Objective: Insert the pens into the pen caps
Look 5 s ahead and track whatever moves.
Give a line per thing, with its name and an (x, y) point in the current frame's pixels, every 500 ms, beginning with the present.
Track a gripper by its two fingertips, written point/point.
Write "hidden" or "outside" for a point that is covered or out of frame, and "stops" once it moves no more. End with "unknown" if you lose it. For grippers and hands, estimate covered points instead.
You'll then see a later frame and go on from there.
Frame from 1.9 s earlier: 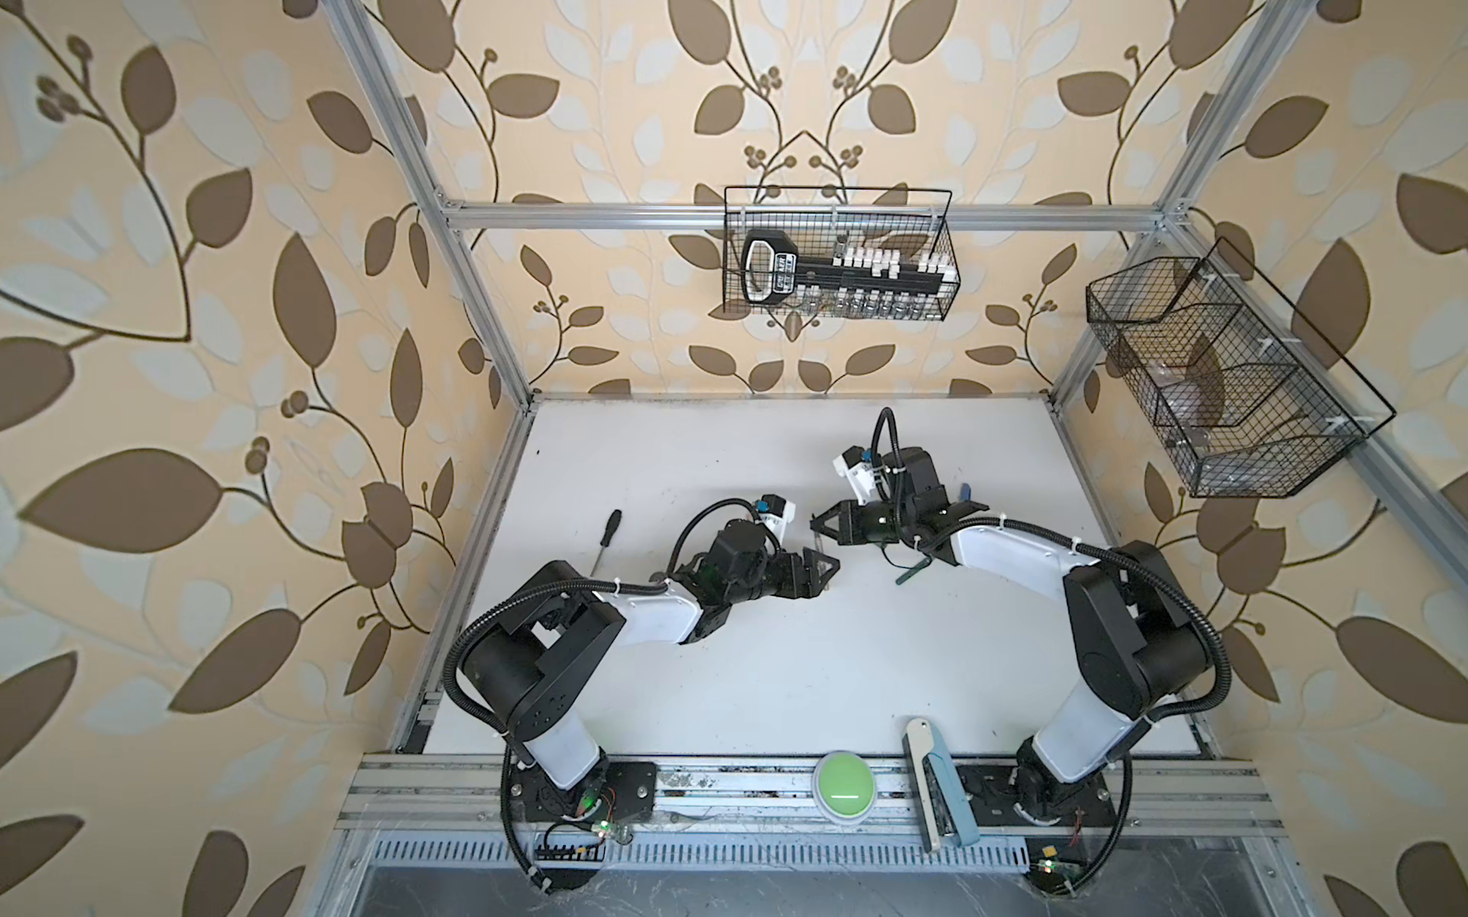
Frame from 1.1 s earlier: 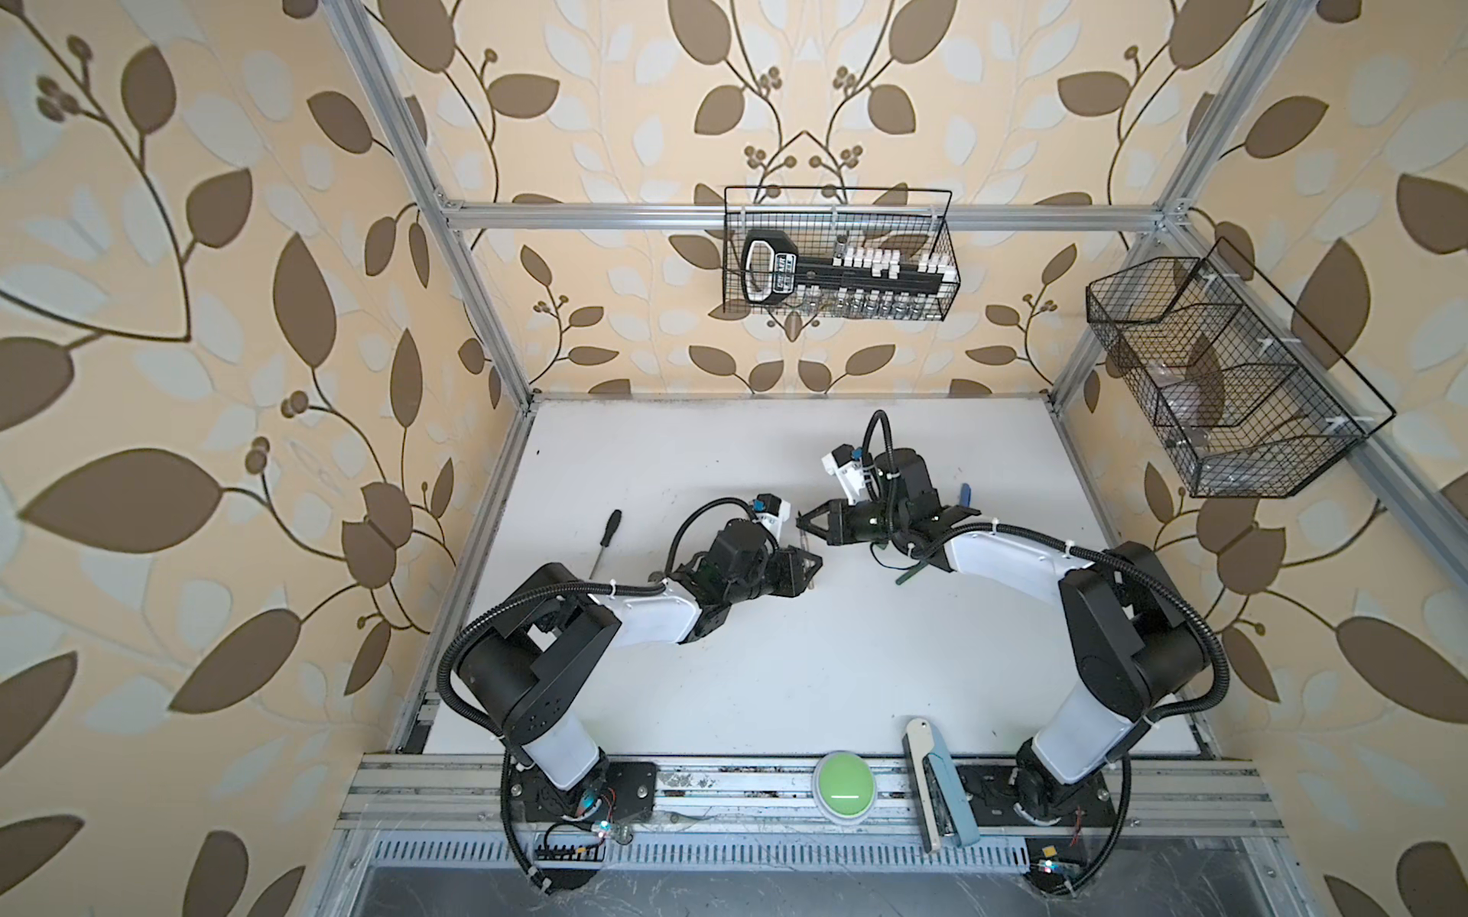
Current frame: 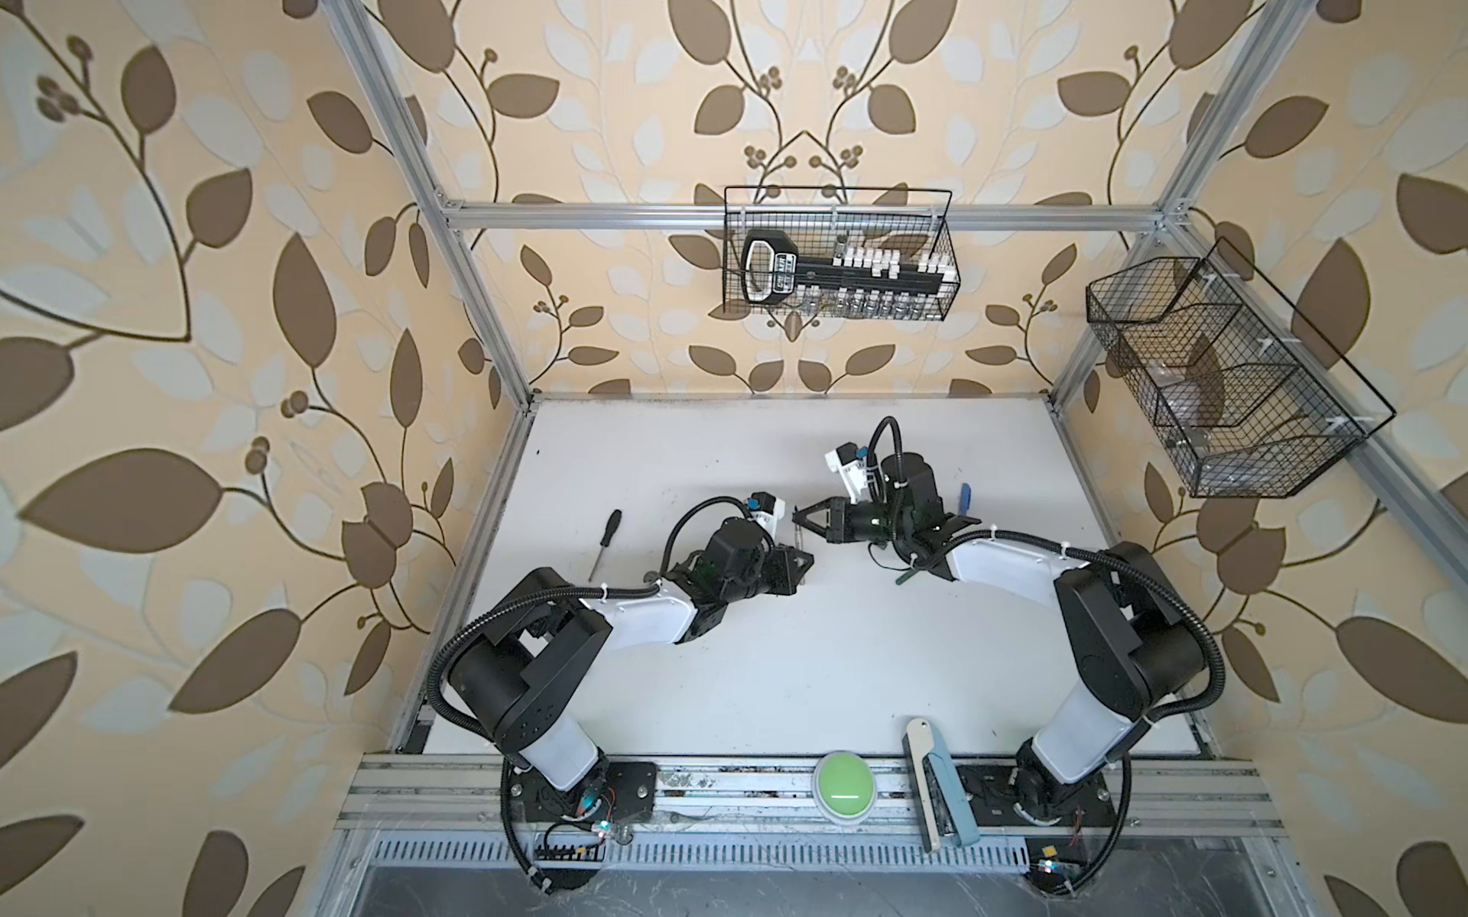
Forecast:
beige pen with grey tip: (798, 546) (778, 541) (725, 543) (713, 552) (715, 554) (717, 556) (719, 557) (720, 557) (724, 559) (751, 549) (771, 537)
beige pen cap: hidden hidden (752, 525) (752, 525) (752, 525) (752, 525) (752, 525) (752, 525) (762, 523) (804, 529) (819, 505)
left gripper: (814, 555)/(810, 564) (791, 552)/(787, 562) (739, 552)/(734, 562) (725, 564)/(720, 571) (727, 566)/(722, 573) (728, 567)/(724, 574) (730, 569)/(725, 575) (731, 569)/(727, 575) (736, 571)/(731, 577) (762, 559)/(756, 566) (785, 544)/(778, 553)
right gripper: (794, 514)/(796, 523) (796, 502)/(801, 509) (762, 497)/(766, 509) (745, 511)/(757, 525) (745, 517)/(759, 528) (745, 522)/(761, 530) (746, 526)/(761, 531) (748, 527)/(759, 530) (756, 523)/(767, 526) (797, 527)/(806, 531) (812, 501)/(818, 508)

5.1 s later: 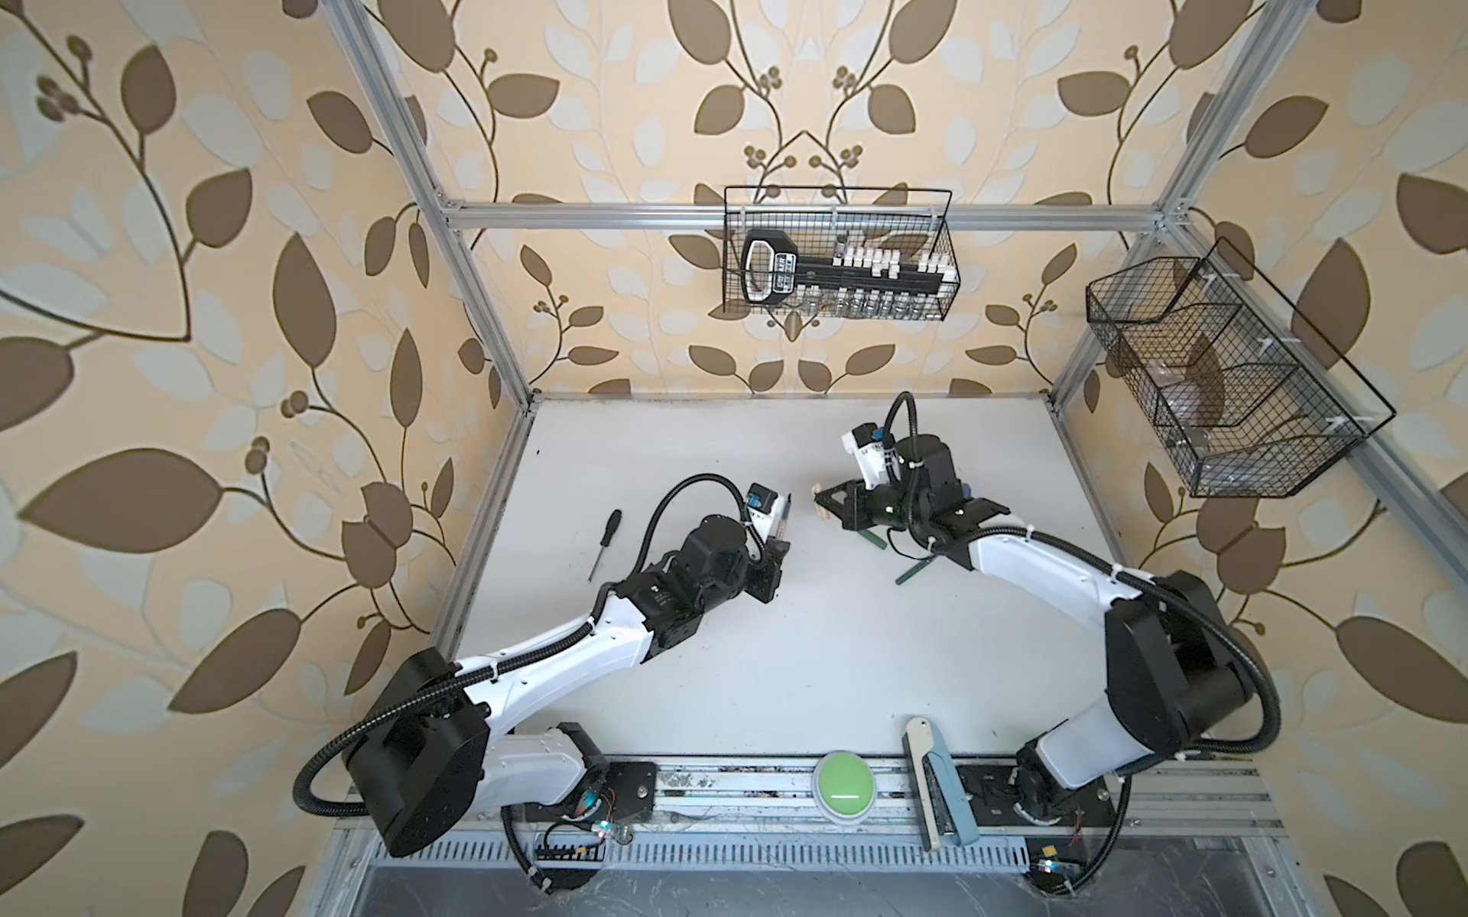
beige pen cap: (821, 500) (826, 471) (828, 458) (820, 463) (807, 470) (805, 472) (807, 468) (822, 465) (837, 463) (853, 550) (860, 595)
right gripper: (814, 495)/(819, 502) (821, 464)/(824, 471) (826, 449)/(826, 458) (818, 454)/(818, 463) (805, 461)/(805, 470) (803, 463)/(803, 472) (807, 458)/(805, 468) (821, 457)/(820, 465) (835, 456)/(835, 463) (847, 545)/(854, 551) (852, 591)/(866, 594)

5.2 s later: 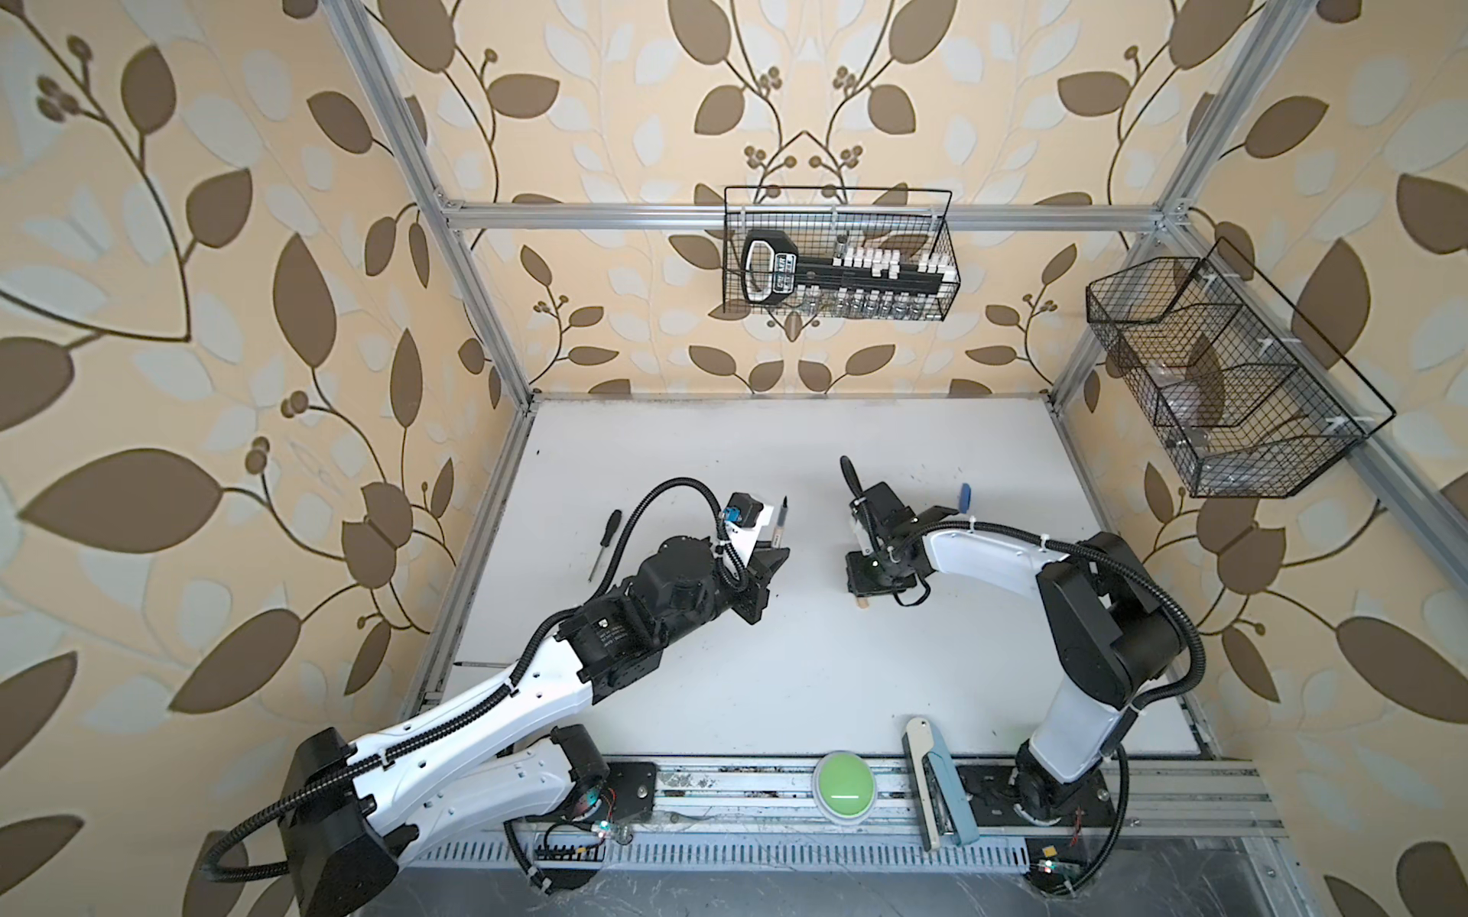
beige pen with grey tip: (775, 543) (775, 543) (777, 545) (785, 546) (804, 544) (818, 545) stops
beige pen cap: (860, 594) (858, 594) (861, 592) (859, 548) (863, 482) (855, 458) (851, 466) (849, 478) (843, 489) stops
left gripper: (789, 550)/(784, 559) (789, 550)/(784, 559) (792, 552)/(788, 561) (800, 554)/(795, 563) (821, 553)/(815, 563) (837, 554)/(831, 563) stops
right gripper: (851, 589)/(867, 591) (849, 591)/(865, 588) (854, 591)/(866, 587) (853, 545)/(860, 548) (859, 476)/(860, 485) (854, 451)/(851, 460) (851, 459)/(848, 469) (849, 471)/(847, 480) (843, 482)/(841, 491) stops

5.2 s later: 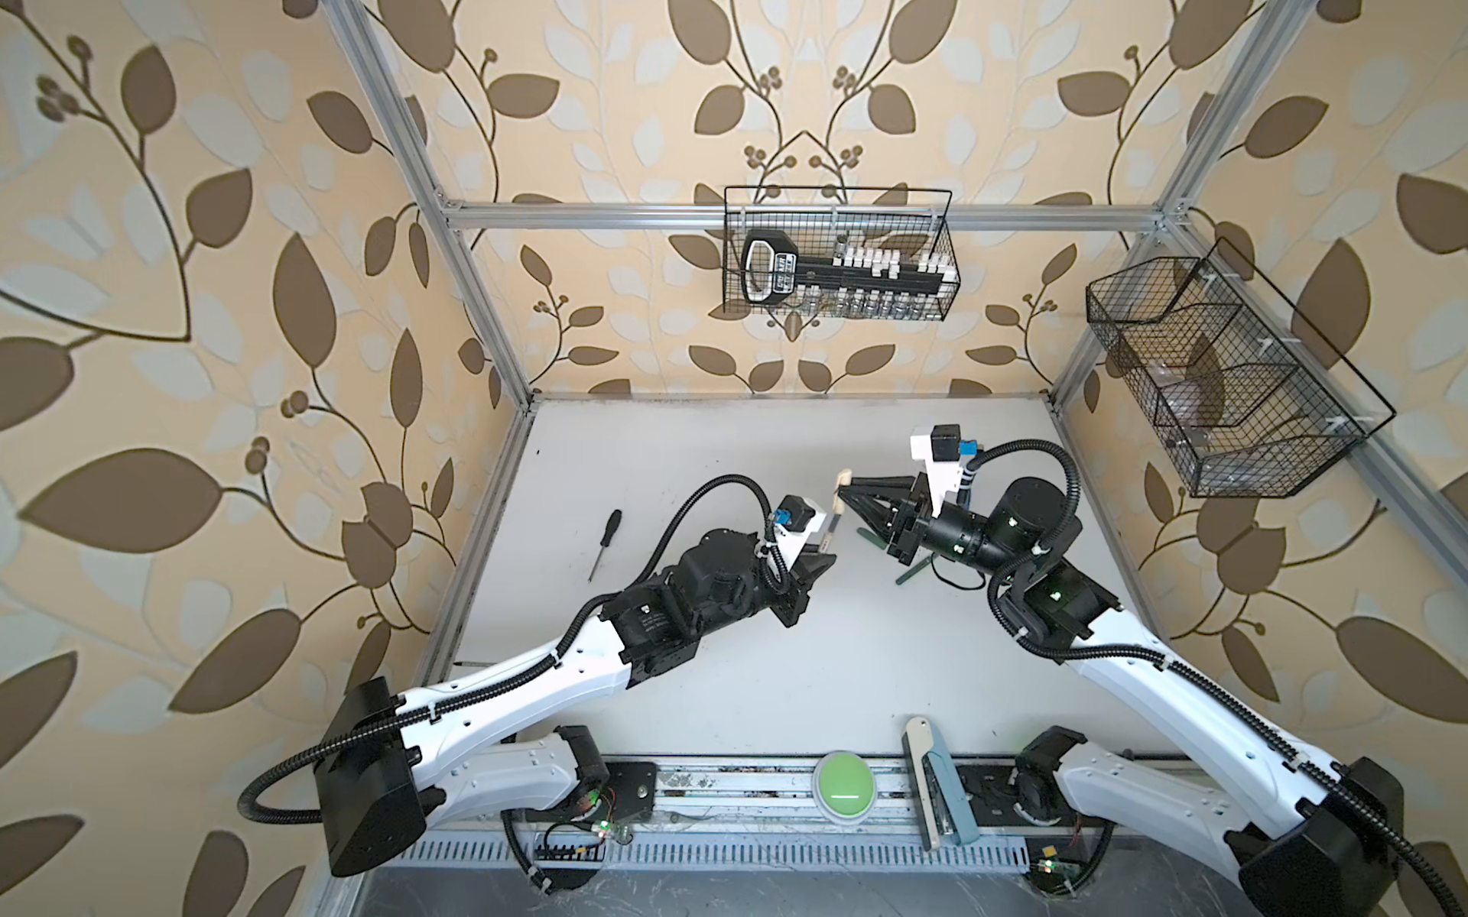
right gripper: (840, 486)/(837, 495) (844, 486)/(841, 497) (849, 488)/(845, 501) (867, 488)/(856, 507) (863, 461)/(854, 487) (857, 443)/(850, 469) (848, 445)/(844, 463) (846, 448)/(844, 464) (842, 458)/(839, 474) stops

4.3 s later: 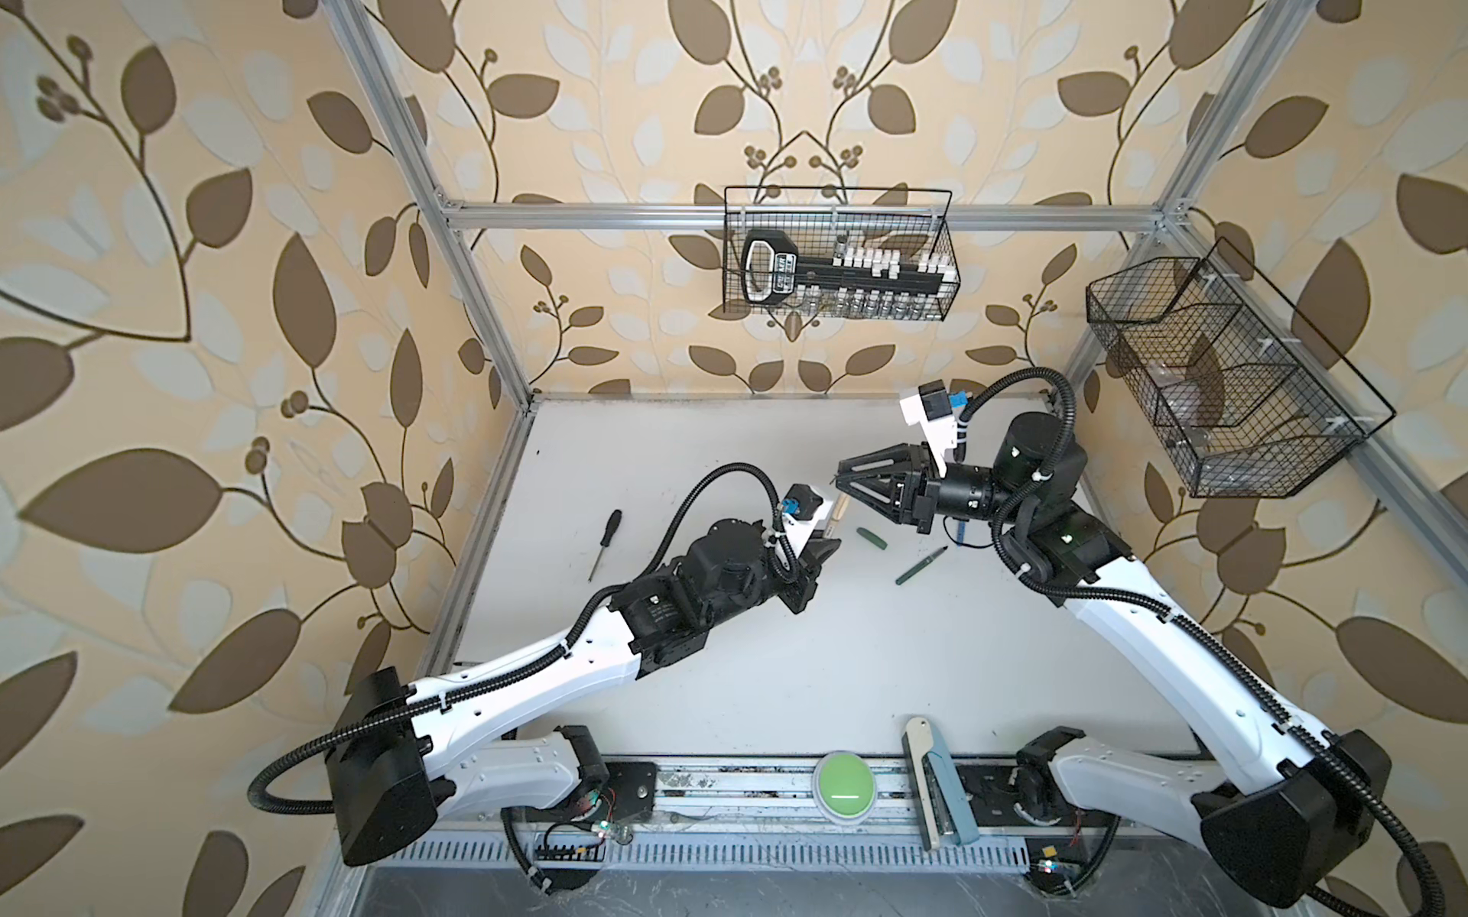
left gripper: (842, 541)/(835, 550) (842, 541)/(835, 550) (840, 541)/(834, 550) (835, 531)/(828, 541) (831, 521)/(824, 530) (823, 517)/(816, 526) (849, 521)/(842, 530) (868, 534)/(862, 543) (868, 544)/(861, 553) (854, 547)/(849, 557) (849, 548)/(845, 557)
right gripper: (840, 465)/(835, 481) (846, 465)/(837, 483) (839, 474)/(830, 488) (828, 475)/(827, 485) (829, 470)/(832, 480) (819, 474)/(821, 483) (844, 469)/(841, 482) (862, 468)/(852, 485) (868, 473)/(855, 490) (880, 467)/(865, 481) (862, 476)/(849, 490)

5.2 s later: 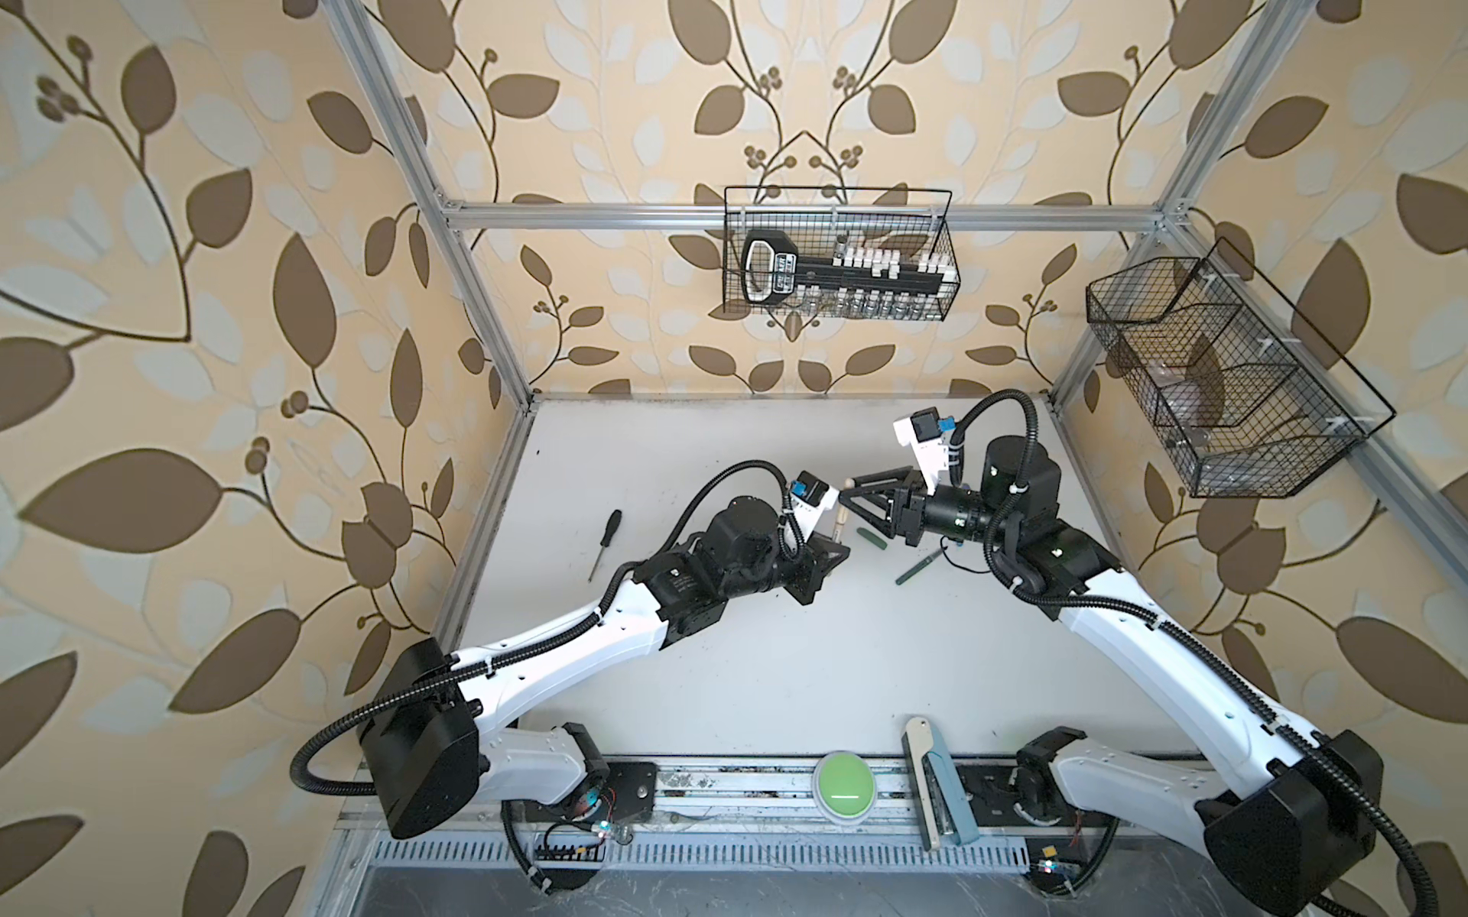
beige pen with grey tip: (837, 536) (837, 536) (842, 571) (835, 596) (840, 587) (843, 581) (844, 580) (844, 580) (844, 580) (842, 578) (842, 562)
beige pen cap: (844, 502) (844, 502) (853, 488) (874, 488) (873, 523) (874, 557) stops
left gripper: (849, 548)/(844, 557) (849, 548)/(844, 557) (849, 546)/(844, 559) (801, 518)/(796, 530) (768, 514)/(764, 526) (757, 521)/(752, 533) (753, 524)/(748, 540) (743, 532)/(739, 571) (744, 535)/(739, 572) (751, 548)/(744, 580) (775, 559)/(766, 587)
right gripper: (851, 481)/(840, 495) (842, 486)/(837, 495) (849, 472)/(844, 481) (867, 470)/(865, 477) (864, 516)/(869, 519) (863, 556)/(875, 553) (841, 553)/(857, 553) (817, 566)/(830, 569) (819, 574)/(830, 568) (822, 563)/(831, 562) (826, 541)/(835, 543)

